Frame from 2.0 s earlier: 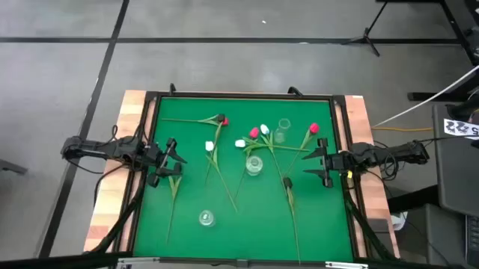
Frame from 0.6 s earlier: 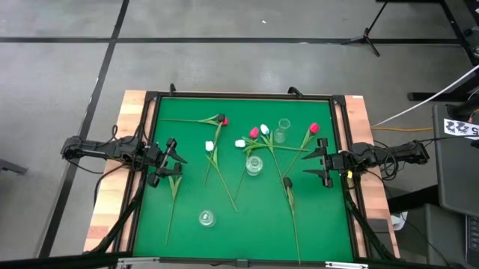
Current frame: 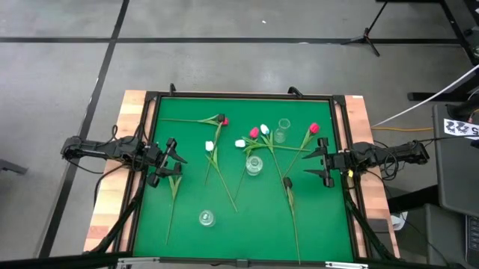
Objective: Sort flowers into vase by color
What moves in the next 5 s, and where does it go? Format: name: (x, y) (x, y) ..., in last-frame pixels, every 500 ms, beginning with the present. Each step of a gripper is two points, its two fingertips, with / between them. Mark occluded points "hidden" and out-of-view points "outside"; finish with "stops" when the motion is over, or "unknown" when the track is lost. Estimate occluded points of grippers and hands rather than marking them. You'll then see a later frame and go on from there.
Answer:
robot's left gripper: (186, 164)/(182, 174) (186, 164)/(182, 174) (185, 157)/(180, 167) (147, 122)/(140, 131) (146, 118)/(137, 126) (148, 117)/(141, 124) (153, 117)/(146, 124) (158, 116)/(151, 122) stops
robot's right gripper: (304, 171)/(302, 160) (303, 161)/(303, 149) (318, 137)/(319, 127) (334, 126)/(338, 114) (303, 152)/(302, 140) (273, 165)/(270, 154) (262, 153)/(261, 143) (262, 150)/(262, 140) (262, 152)/(263, 143) (260, 154)/(262, 145) (262, 153)/(264, 147)

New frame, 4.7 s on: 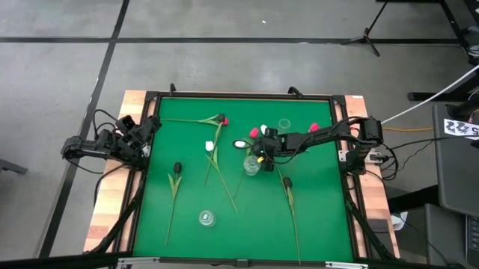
white tulip: (268, 146) (262, 136) (257, 125) (264, 109) (307, 85) (311, 98) (306, 98) (297, 101) (291, 105) (293, 110) (289, 113)
robot's left gripper: (159, 116)/(152, 122) (161, 117)/(155, 122) (162, 118)/(156, 123) (162, 118)/(156, 123) (165, 116)/(160, 120) (165, 116)/(160, 120) (168, 117)/(164, 121) stops
robot's right gripper: (261, 154)/(262, 145) (263, 151)/(264, 150) (253, 141)/(254, 141) (247, 103)/(248, 103) (300, 83)/(300, 82) (308, 98)/(308, 98) (304, 95)/(304, 95) (293, 100)/(294, 99) (292, 104)/(292, 104) (293, 109)/(293, 109) (287, 112)/(288, 112)

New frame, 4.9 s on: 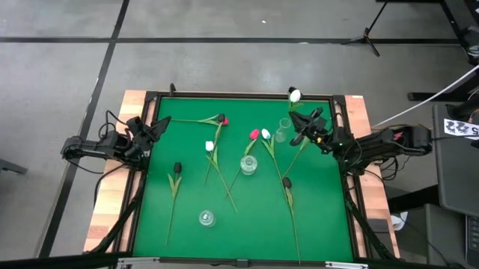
white tulip: (290, 113) (289, 113) (288, 112) (286, 109) (284, 105) stops
white tulip: (275, 160) (275, 160) (275, 160) (275, 160) (275, 160) (275, 160) (275, 160) (275, 160) (274, 160) (273, 158) (274, 142)
pink tulip: (243, 160) (243, 160) (243, 160) (243, 160) (243, 160) (243, 160) (243, 160) (243, 160) (240, 163) (231, 173) (231, 174)
black tulip: (293, 212) (293, 212) (293, 212) (293, 212) (293, 212) (293, 212) (293, 212) (293, 212) (298, 208) (318, 192) (320, 191)
robot's right gripper: (289, 111)/(289, 111) (286, 113)/(286, 113) (286, 113)/(286, 112) (285, 114)/(290, 108) (287, 120)/(291, 111) (275, 156)/(279, 147) (273, 156)/(279, 149) (272, 160)/(278, 154) (273, 164)/(277, 161) (275, 163)/(275, 163) (274, 143)/(274, 143)

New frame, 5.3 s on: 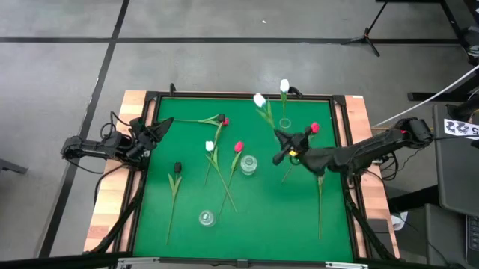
white tulip: (284, 105) (284, 105) (284, 105) (284, 105) (286, 105) (290, 106) (293, 104) stops
white tulip: (274, 127) (293, 115) (295, 106) (287, 101) (287, 99) (289, 98) (288, 99) (295, 90) (298, 114) (303, 111) (290, 116)
robot's right gripper: (275, 129)/(275, 129) (298, 104)/(298, 104) (297, 98)/(297, 98) (287, 98)/(287, 98) (276, 103)/(276, 103) (285, 98)/(285, 98) (284, 97)/(284, 97) (293, 90)/(293, 90) (297, 121)/(297, 121) (302, 113)/(302, 113) (294, 111)/(294, 111)

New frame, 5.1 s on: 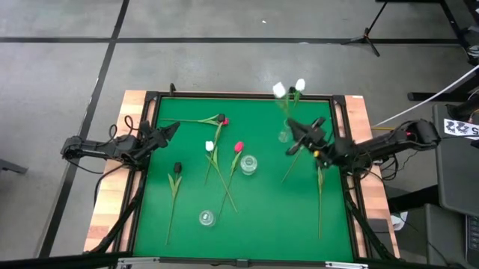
white tulip: (287, 117) (289, 148) (290, 143) (296, 124) (300, 120) (285, 150) (295, 159) (317, 125) (315, 103) (300, 101) (293, 100)
robot's right gripper: (287, 120)/(287, 120) (291, 154)/(291, 154) (292, 146)/(292, 146) (296, 127)/(296, 127) (301, 119)/(301, 119) (280, 158)/(280, 158) (302, 141)/(302, 141) (307, 108)/(307, 108) (315, 96)/(315, 96) (294, 97)/(294, 97) (293, 100)/(293, 100)

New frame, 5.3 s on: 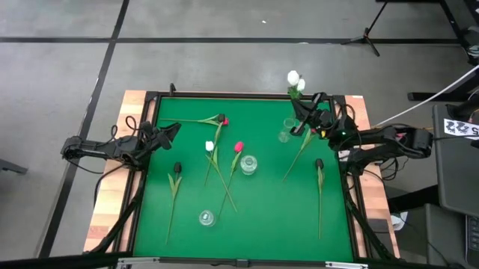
white tulip: (293, 100) (287, 103) (281, 106) (279, 109) (280, 111) stops
robot's left gripper: (178, 123)/(181, 125) (178, 123)/(181, 125) (178, 123)/(181, 125) (178, 123)/(181, 125) (178, 123)/(181, 125) (178, 123)/(181, 125) (181, 127)/(183, 129) (185, 132)/(185, 135) (186, 139)/(183, 141) (186, 143)/(182, 145) (187, 148)/(182, 150)
robot's right gripper: (291, 99)/(291, 99) (283, 103)/(283, 103) (278, 106)/(278, 106) (277, 107)/(279, 105) (277, 108)/(280, 102) (280, 109)/(283, 102) (295, 105)/(298, 98) (291, 117)/(291, 108) (293, 165)/(287, 154) (271, 224)/(266, 213) (238, 214)/(239, 205)

